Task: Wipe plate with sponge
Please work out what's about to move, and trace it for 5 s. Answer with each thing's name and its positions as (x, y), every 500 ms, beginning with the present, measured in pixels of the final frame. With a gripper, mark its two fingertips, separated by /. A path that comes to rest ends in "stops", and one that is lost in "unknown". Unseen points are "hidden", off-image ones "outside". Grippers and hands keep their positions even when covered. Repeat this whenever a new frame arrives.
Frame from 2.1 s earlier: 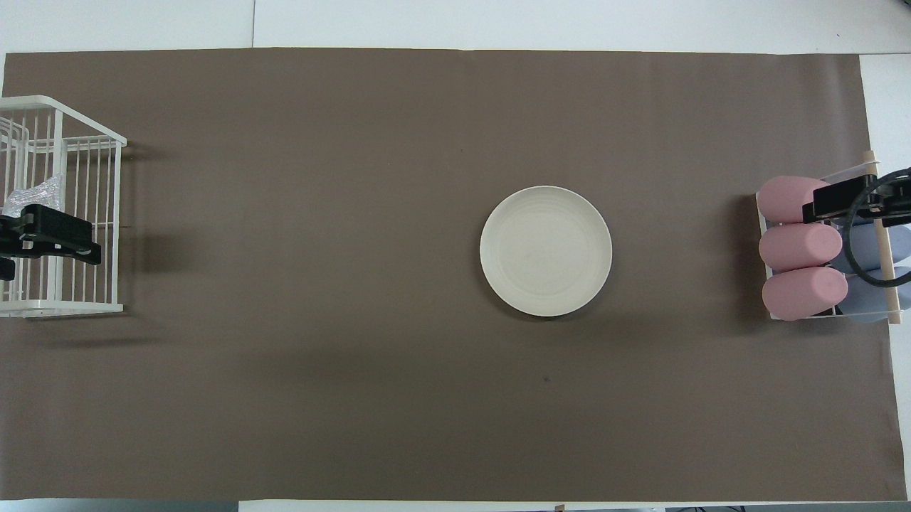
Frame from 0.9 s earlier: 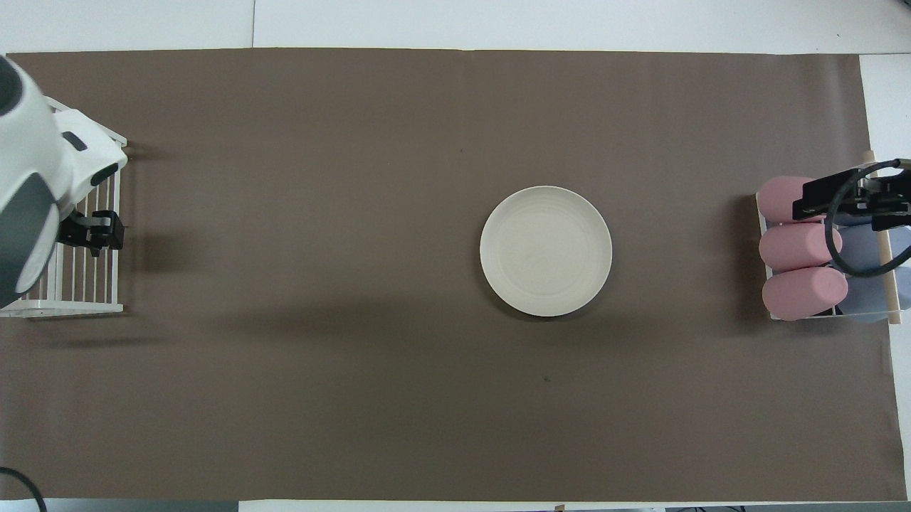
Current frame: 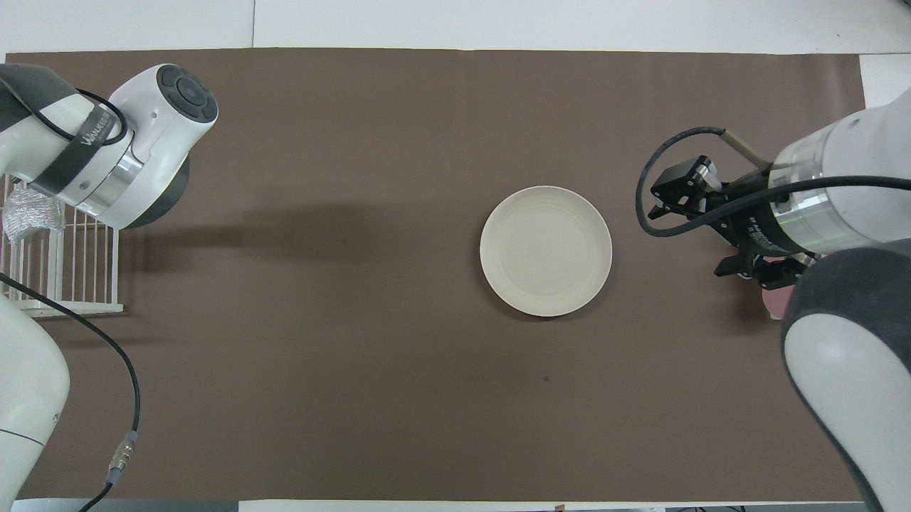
silver mesh sponge: (33, 212) (33, 212) (46, 218) (103, 241) (167, 256) (251, 303) (328, 350) (373, 379) (378, 389) stops
robot's left gripper: (85, 202)/(14, 177) (57, 196)/(37, 190) (50, 192)/(46, 191) (116, 215)/(111, 216) (150, 230)/(147, 233) (223, 283)/(223, 285) (310, 337)/(311, 337) (359, 362)/(359, 361) (359, 368)/(359, 368) stops
robot's right gripper: (719, 263)/(657, 213) (649, 292)/(594, 231) (627, 289)/(577, 224) (619, 292)/(572, 224) (593, 307)/(566, 229) (559, 324)/(548, 241) (488, 360)/(482, 276) (446, 435)/(432, 352) (428, 422)/(416, 343) (417, 429)/(404, 351) (402, 409)/(396, 368)

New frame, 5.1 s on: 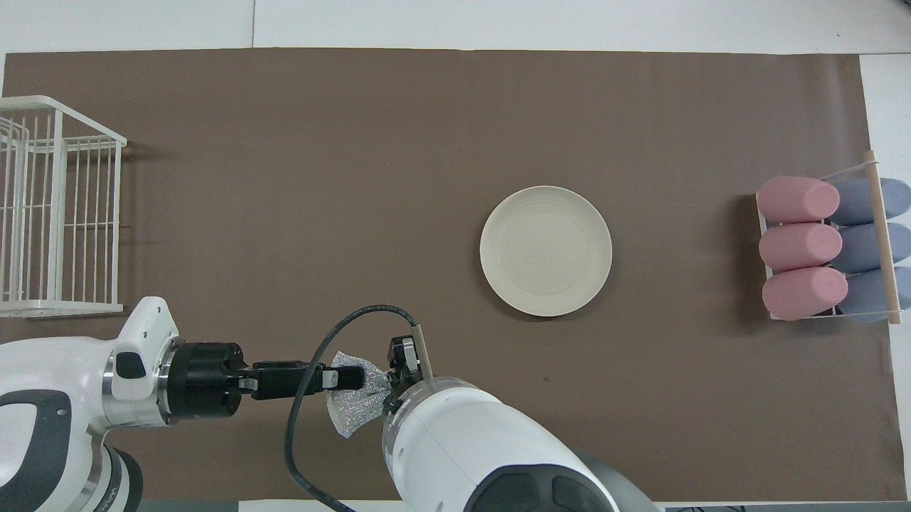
silver mesh sponge: (374, 394) (375, 396) (416, 356) (467, 304) (516, 285) (523, 279) (539, 270) (551, 263) (515, 268) (566, 249) (540, 255)
robot's left gripper: (360, 376)/(360, 375) (360, 379)/(361, 378) (344, 383)/(351, 376) (344, 388)/(344, 383) (319, 396)/(294, 389) (266, 402)/(225, 384) (232, 388)/(182, 372) (228, 381)/(173, 375) stops
robot's right gripper: (401, 404)/(397, 374) (400, 394)/(398, 384) (425, 382)/(423, 374) (487, 296)/(485, 290) (545, 272)/(543, 267) (536, 273)/(533, 269) (578, 252)/(575, 248) (562, 254)/(559, 249) (527, 259)/(525, 254) (582, 235)/(579, 231) (544, 248)/(542, 244)

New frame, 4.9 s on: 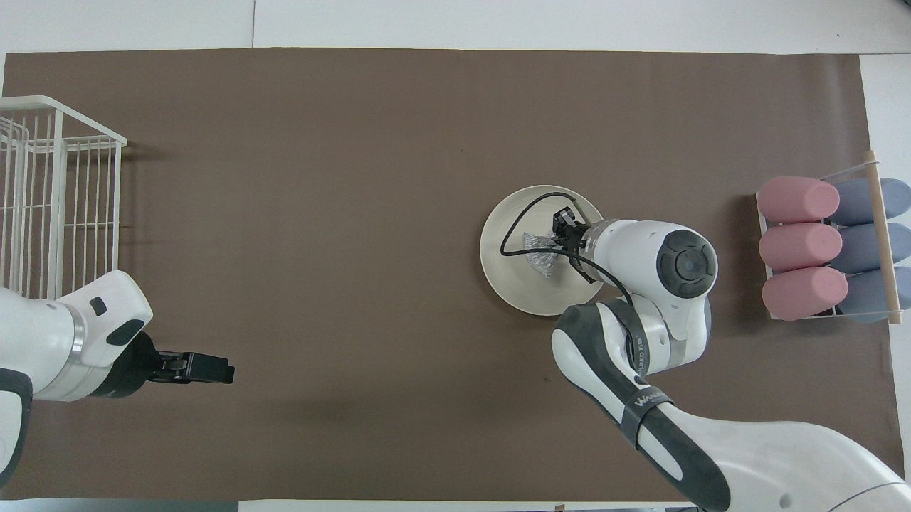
silver mesh sponge: (544, 253) (515, 266) (525, 288) (514, 324) (481, 345) (475, 347) (474, 347) (474, 348) (475, 347) (464, 339) (412, 341)
robot's left gripper: (228, 374)/(172, 375) (228, 373)/(171, 374) (230, 370)/(176, 374) (268, 338)/(243, 358) (324, 305)/(318, 334) (429, 311)/(410, 339) (453, 316)/(434, 348) (461, 337)/(460, 340) (461, 337)/(460, 339) (448, 327)/(446, 330) (389, 326)/(387, 328)
robot's right gripper: (555, 244)/(552, 240) (523, 259)/(521, 255) (540, 278)/(537, 272) (543, 322)/(540, 314) (499, 347)/(497, 339) (500, 346)/(498, 338) (500, 346)/(498, 338) (501, 345)/(499, 337) (508, 352)/(500, 322) (571, 346)/(525, 282) (693, 276)/(625, 241)

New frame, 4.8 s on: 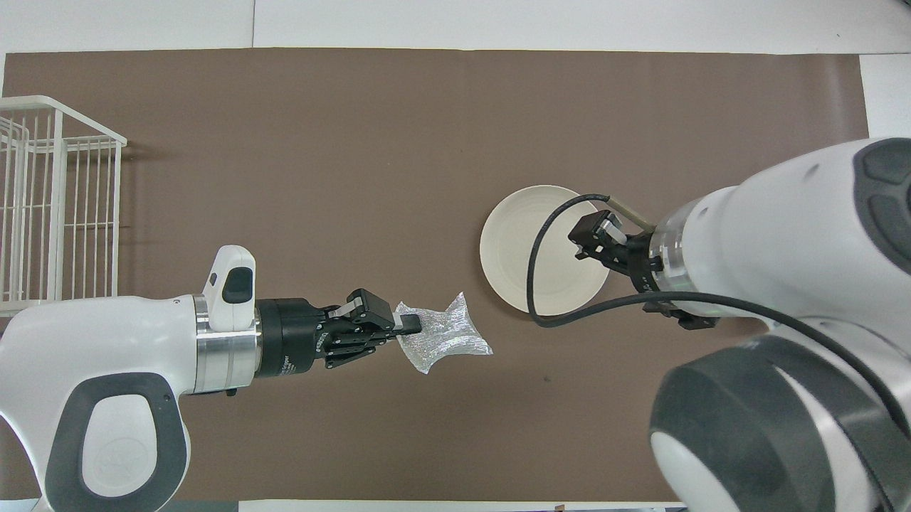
silver mesh sponge: (443, 333) (365, 353) (266, 362) (187, 353) (107, 332) (71, 296) hidden hidden hidden hidden (31, 226)
robot's left gripper: (415, 323)/(413, 325) (347, 340)/(344, 341) (256, 345)/(252, 346) (191, 328)/(186, 328) (112, 307)/(107, 307) (67, 255)/(63, 254) (49, 204)/(45, 202) (51, 205)/(47, 204) (53, 206)/(37, 202) (80, 211)/(12, 195) (97, 213)/(28, 200)
robot's right gripper: (648, 299)/(586, 252) (768, 244)/(695, 231) (812, 230)/(737, 236) (833, 221)/(758, 237) (869, 224)/(793, 234) (888, 225)/(811, 232) (885, 225)/(809, 232) (879, 227)/(801, 232) stops

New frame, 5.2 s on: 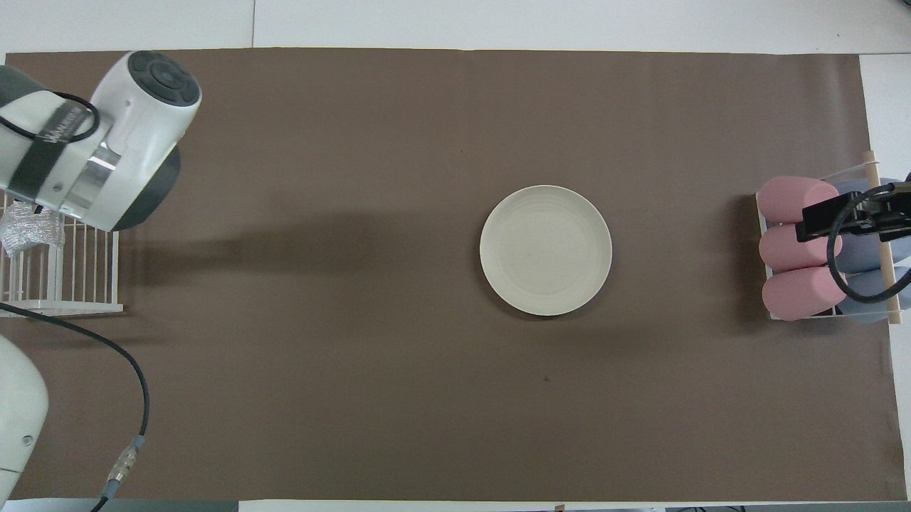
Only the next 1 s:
robot's left gripper: (110, 210)/(35, 207) (99, 213)/(20, 237) (97, 252)/(18, 274)

